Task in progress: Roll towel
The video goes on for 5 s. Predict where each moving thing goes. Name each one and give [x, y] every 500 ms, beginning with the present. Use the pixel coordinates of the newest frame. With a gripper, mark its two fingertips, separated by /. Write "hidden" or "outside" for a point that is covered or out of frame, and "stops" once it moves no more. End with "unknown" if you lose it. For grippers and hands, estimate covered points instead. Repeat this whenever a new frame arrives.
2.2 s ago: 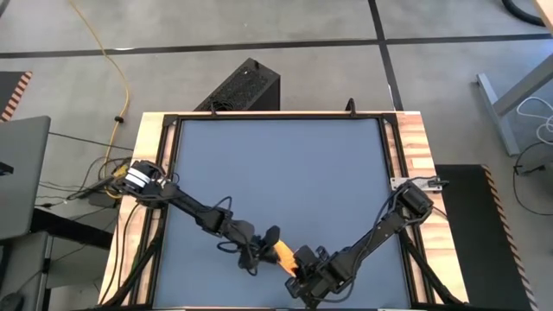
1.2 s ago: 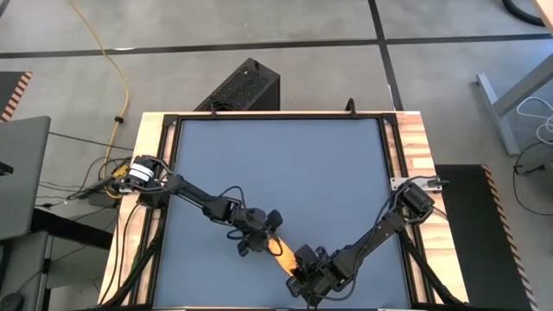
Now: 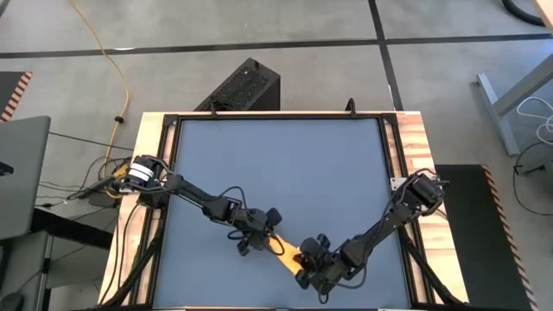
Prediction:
yellow towel: [286, 254] [287, 253] [287, 254] [290, 257] [293, 255] [277, 237] [234, 213] [206, 200] [206, 194] [210, 190] [213, 189]
robot's left gripper: [278, 240]/[274, 244] [279, 229]/[274, 235] [275, 240]/[266, 251] [291, 250]/[282, 261] [296, 246]/[288, 256] [274, 232]/[273, 233] [233, 208]/[234, 209] [207, 200]/[209, 200] [207, 194]/[211, 194] [209, 186]/[216, 186] [209, 184]/[216, 187]
robot's right gripper: [294, 261]/[296, 258] [297, 259]/[298, 258] [293, 262]/[295, 260] [298, 267]/[299, 263] [309, 272]/[310, 268] [310, 266]/[311, 262] [311, 254]/[313, 250] [301, 234]/[303, 230] [293, 220]/[295, 216] [290, 213]/[292, 209] [289, 205]/[291, 201]

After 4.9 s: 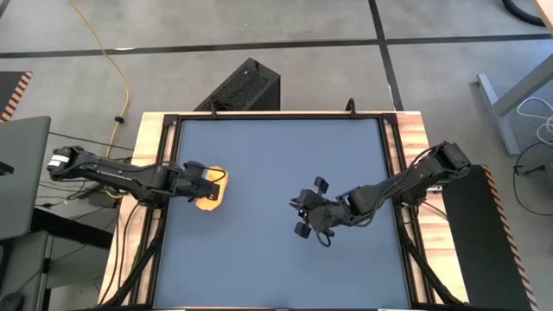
yellow towel: [212, 188] [216, 190] [219, 191] [219, 192] [219, 192] [219, 192] [220, 194] [222, 195] [239, 206] [236, 220] [231, 220]
robot's left gripper: [209, 183]/[216, 185] [217, 181]/[223, 185] [221, 180]/[227, 185] [221, 177]/[227, 183] [222, 181]/[230, 191] [215, 178]/[223, 189] [214, 185]/[222, 197] [218, 195]/[221, 200] [240, 207]/[240, 208] [240, 224]/[239, 225] [243, 232]/[243, 233]
robot's right gripper: [289, 205]/[291, 201] [288, 204]/[290, 200] [286, 205]/[287, 201] [274, 209]/[276, 206] [274, 210]/[275, 206] [274, 212]/[275, 208] [274, 212]/[275, 209] [274, 212]/[275, 208] [259, 233]/[258, 230] [240, 233]/[240, 230] [239, 223]/[240, 220]

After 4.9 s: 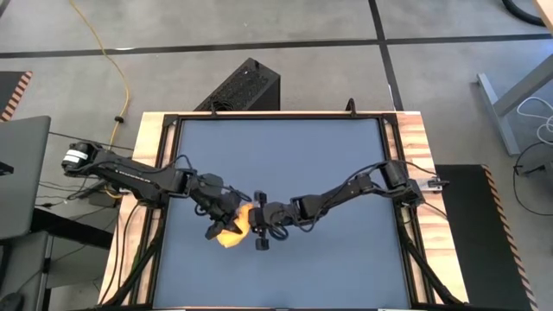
yellow towel: [235, 225] [214, 201] [193, 185] [204, 196] [218, 204] [222, 209] [218, 210] [217, 210] [217, 209] [216, 205] [215, 196]
robot's left gripper: [243, 231]/[243, 232] [227, 218]/[226, 219] [190, 181]/[191, 182] [205, 195]/[205, 196] [224, 206]/[224, 207] [224, 210]/[226, 212] [217, 207]/[221, 217] [217, 202]/[220, 212] [219, 192]/[223, 202] [226, 195]/[230, 205] [213, 179]/[221, 186]
robot's right gripper: [239, 225]/[239, 222] [262, 214]/[262, 211] [264, 212]/[265, 209] [267, 213]/[268, 210] [269, 219]/[270, 216] stops

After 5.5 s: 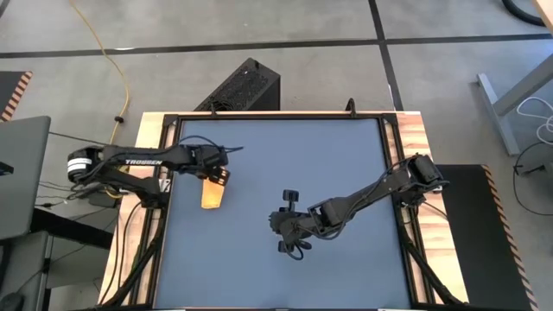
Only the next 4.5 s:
robot's left gripper: [208, 171]/[218, 175] [213, 159]/[220, 166] [220, 169]/[218, 180] [213, 170]/[214, 181] [219, 174]/[219, 185] stops
robot's right gripper: [269, 220]/[270, 217] [276, 195]/[276, 192] [307, 180]/[307, 179] [334, 175]/[334, 174] [345, 169]/[345, 169] stops

